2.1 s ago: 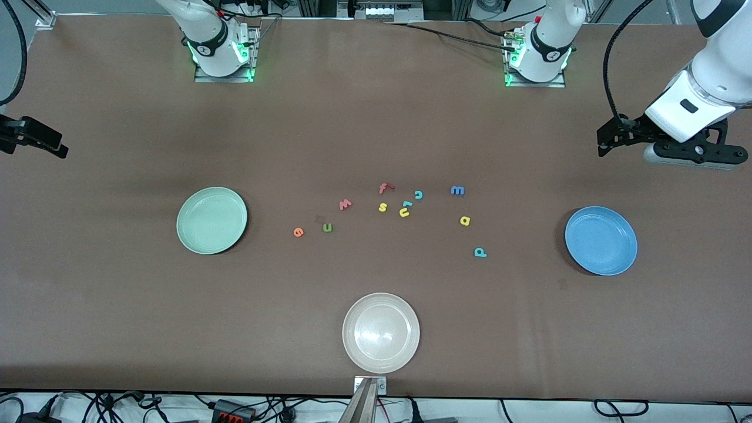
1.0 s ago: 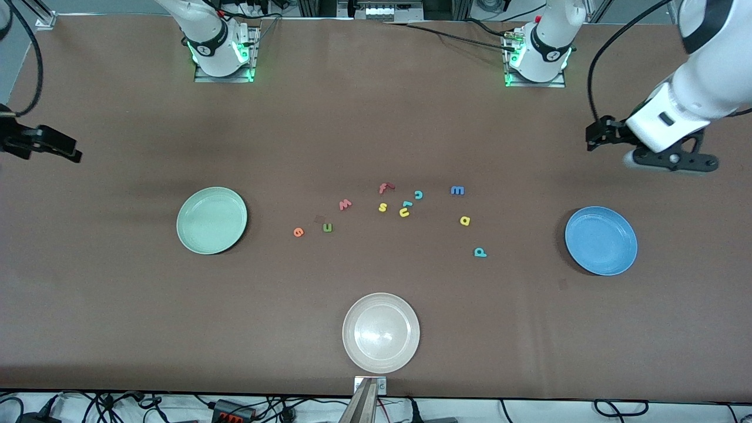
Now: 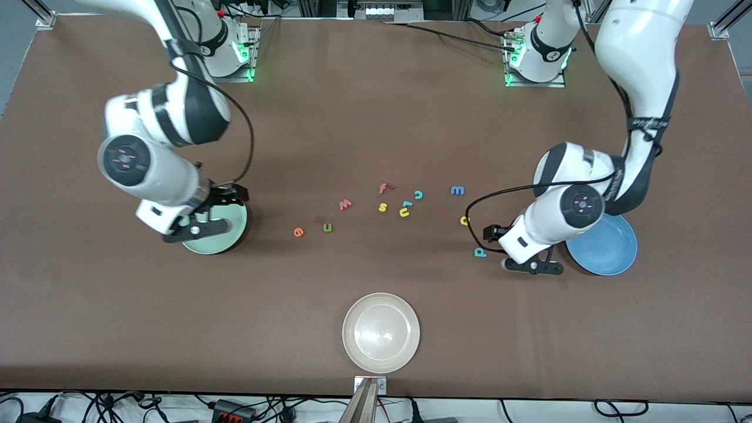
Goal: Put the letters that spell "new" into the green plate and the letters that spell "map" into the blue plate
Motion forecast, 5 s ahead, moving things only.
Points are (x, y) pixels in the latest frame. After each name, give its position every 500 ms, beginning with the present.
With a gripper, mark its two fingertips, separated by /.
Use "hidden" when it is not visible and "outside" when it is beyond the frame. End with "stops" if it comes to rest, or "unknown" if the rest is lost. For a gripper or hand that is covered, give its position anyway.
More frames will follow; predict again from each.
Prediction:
teal letter p: (479, 253) hidden hidden hidden (482, 281) (483, 291) (483, 291) hidden hidden hidden hidden
robot's left gripper: (490, 240)/(524, 244) (472, 255)/(503, 260) (471, 249)/(495, 256) (475, 251)/(489, 255) (480, 253)/(484, 254) (479, 259)/(492, 263) (471, 273)/(502, 271) (474, 293)/(499, 277) (476, 297)/(491, 284) (481, 295)/(487, 290) (481, 296)/(487, 291)
robot's right gripper: (204, 210)/(241, 203) (249, 225)/(281, 216) (272, 231)/(299, 223) (281, 236)/(305, 228) (286, 236)/(304, 231) (289, 236)/(305, 231) (291, 236)/(304, 232) (293, 236)/(302, 234) (280, 236)/(289, 234) (269, 233)/(279, 231) (264, 236)/(274, 234)

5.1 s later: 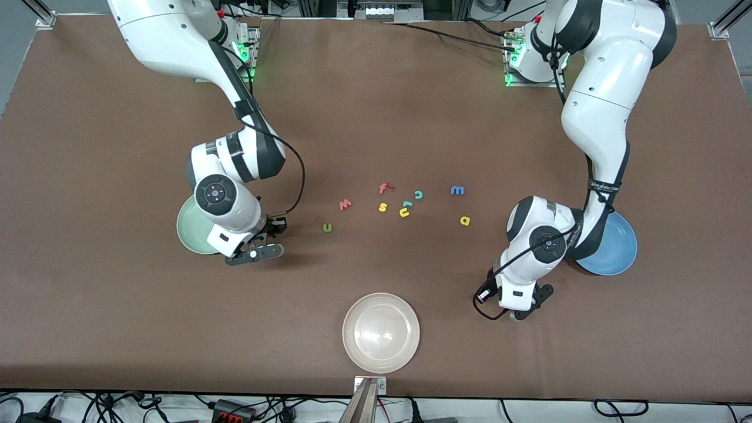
robot's left gripper: (481, 297)/(487, 291) (498, 284)/(507, 280) (556, 258)/(566, 258) (589, 241)/(599, 242) (574, 235)/(605, 240) (504, 222)/(537, 225) (452, 216)/(481, 225) (455, 217)/(477, 225) (462, 221)/(470, 224) (496, 220)/(506, 222) (558, 221)/(568, 222)
robot's right gripper: (262, 237)/(272, 235) (242, 238)/(252, 236) (195, 228)/(205, 227) (205, 220)/(214, 219) (196, 222)/(213, 221) (229, 232)/(262, 229) (283, 234)/(311, 232) (308, 229)/(332, 229) (312, 229)/(333, 228) (316, 228)/(332, 227) (321, 228)/(330, 228)

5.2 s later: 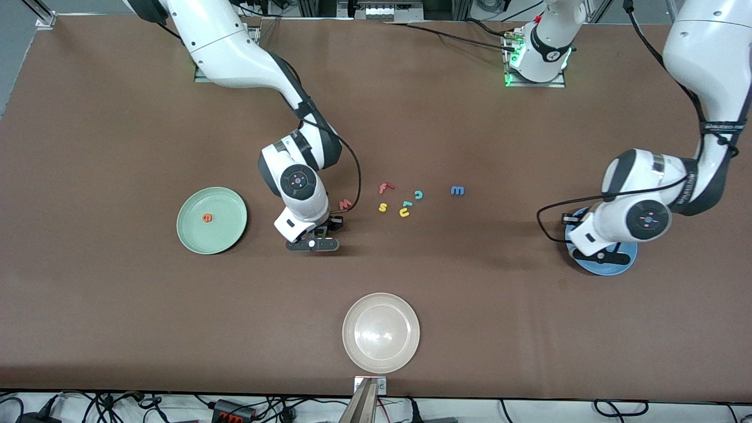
robot's left gripper: (573, 221)/(583, 222) (586, 223)/(606, 226) (554, 218)/(587, 223) (481, 193)/(514, 197) (460, 200)/(487, 184) (455, 206)/(469, 180) (450, 195)/(458, 177) (453, 197)/(459, 181) (454, 197)/(458, 187) (454, 195)/(457, 188) (471, 203)/(476, 196)
robot's right gripper: (317, 231)/(326, 231) (256, 233)/(265, 233) (212, 219)/(221, 219) (212, 214)/(221, 214) (213, 217)/(231, 217) (245, 213)/(278, 213) (284, 199)/(312, 212) (317, 197)/(338, 217) (328, 199)/(345, 219) (338, 202)/(350, 218) (339, 203)/(349, 216)

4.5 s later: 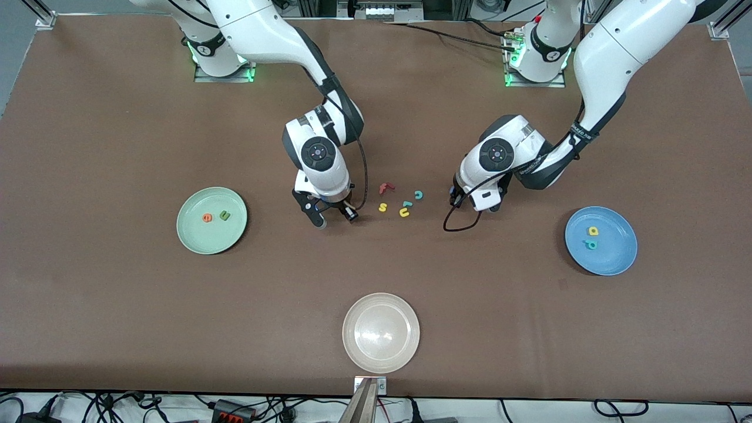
blue letter m: (457, 190) hidden hidden hidden hidden hidden (602, 234) stops
robot's left gripper: (454, 195)/(457, 188) (473, 204)/(477, 197) (516, 217)/(524, 212) (575, 226)/(584, 223) (592, 227)/(614, 225) (578, 226)/(614, 225) (588, 219)/(630, 222) (600, 201)/(642, 209) (621, 169)/(670, 176) stops
robot's right gripper: (338, 202)/(350, 218) (339, 203)/(349, 216) (340, 199)/(350, 213) (340, 197)/(351, 211) (340, 197)/(349, 211) (343, 202)/(348, 209) (299, 214)/(305, 220) (233, 225)/(242, 228) (202, 219)/(211, 222) (203, 222)/(212, 224) (195, 222)/(221, 231)

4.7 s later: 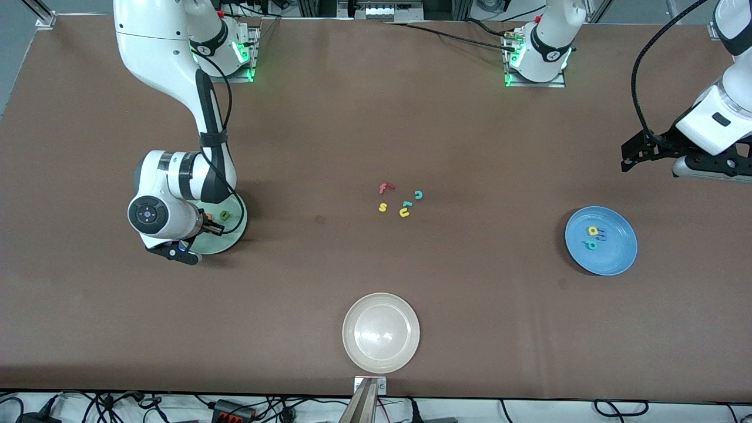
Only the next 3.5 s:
robot's right gripper: (200, 222)/(214, 227) (191, 223)/(222, 234) (168, 210)/(202, 220) (127, 208)/(166, 218) (65, 188)/(109, 193) outside/(53, 172) (16, 163)/(66, 165) (30, 144)/(78, 146)

